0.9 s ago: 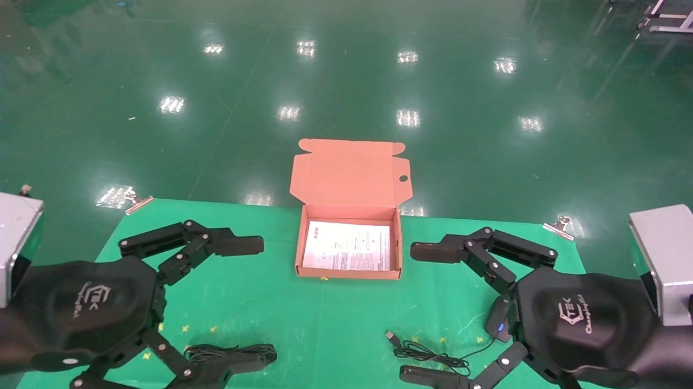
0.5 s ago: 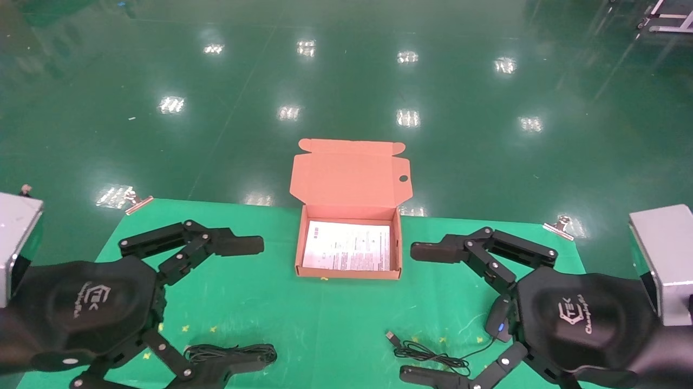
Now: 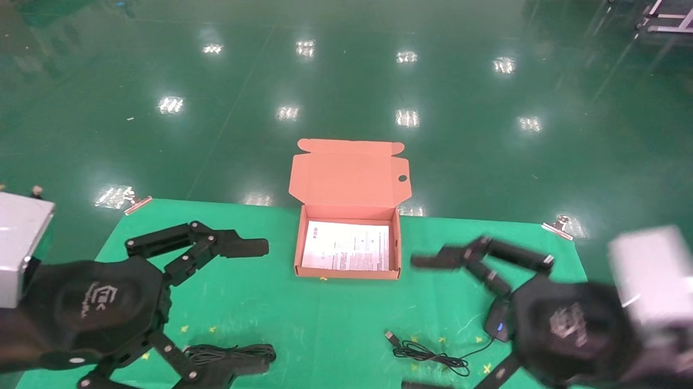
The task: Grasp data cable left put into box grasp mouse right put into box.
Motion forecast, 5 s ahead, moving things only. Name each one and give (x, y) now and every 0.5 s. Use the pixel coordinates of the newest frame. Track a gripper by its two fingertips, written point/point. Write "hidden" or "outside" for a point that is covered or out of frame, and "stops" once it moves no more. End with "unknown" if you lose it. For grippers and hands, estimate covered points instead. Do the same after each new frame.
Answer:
bundled black data cable: (230, 353) (230, 353) (230, 353) (230, 353) (230, 353) (230, 353) (230, 353) (230, 353) (232, 353) (240, 285) (248, 200)
black wired mouse: (501, 319) (501, 319) (501, 319) (501, 319) (501, 319) (501, 319) (501, 319) (501, 319) (501, 319) (456, 260) (400, 187)
robot's left gripper: (261, 359)/(263, 268) (266, 381)/(273, 307) outside/(239, 342) outside/(222, 341) (222, 387)/(222, 342) (223, 385)/(221, 343) (224, 382)/(223, 345) (226, 376)/(225, 354) (227, 368)/(226, 360) (226, 312)/(226, 307) (241, 214)/(240, 209)
robot's right gripper: (420, 377)/(421, 288) outside/(432, 325) (486, 388)/(459, 337) outside/(460, 348) outside/(447, 349) (450, 388)/(439, 342) (449, 385)/(439, 345) (446, 377)/(440, 354) (443, 367)/(442, 361) (461, 289)/(461, 286) (431, 140)/(432, 137)

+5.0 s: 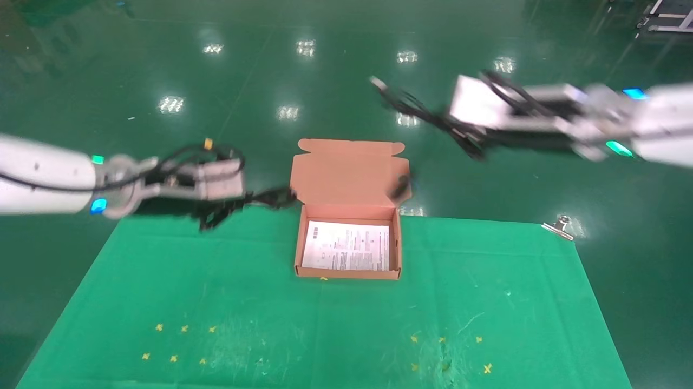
bundled black data cable: (248, 200) (258, 119) (219, 143) (203, 147) (197, 149) (220, 164) (259, 189) (290, 210) (314, 228) (334, 244) (337, 247)
black wired mouse: (400, 187) (346, 149) (351, 162) (335, 205) (332, 232) (337, 240) (342, 242) stops
robot's left gripper: (241, 214)/(240, 209) (247, 139)/(246, 133) (210, 152)/(208, 147) (188, 159)/(186, 154) (187, 159)/(186, 154) (190, 161)/(189, 156) (237, 187)/(237, 182) (313, 218)/(313, 213) (338, 226)/(339, 221) (336, 223)/(336, 214) (320, 177)/(317, 153)
robot's right gripper: (431, 140)/(432, 137) (360, 66)/(361, 62) (345, 93)/(345, 90) (329, 142)/(330, 139) (343, 186)/(343, 184) (343, 213)/(344, 210) (359, 204)/(362, 195) (419, 183)/(429, 159) (442, 183)/(459, 145) (442, 181)/(461, 140) (450, 144)/(469, 98)

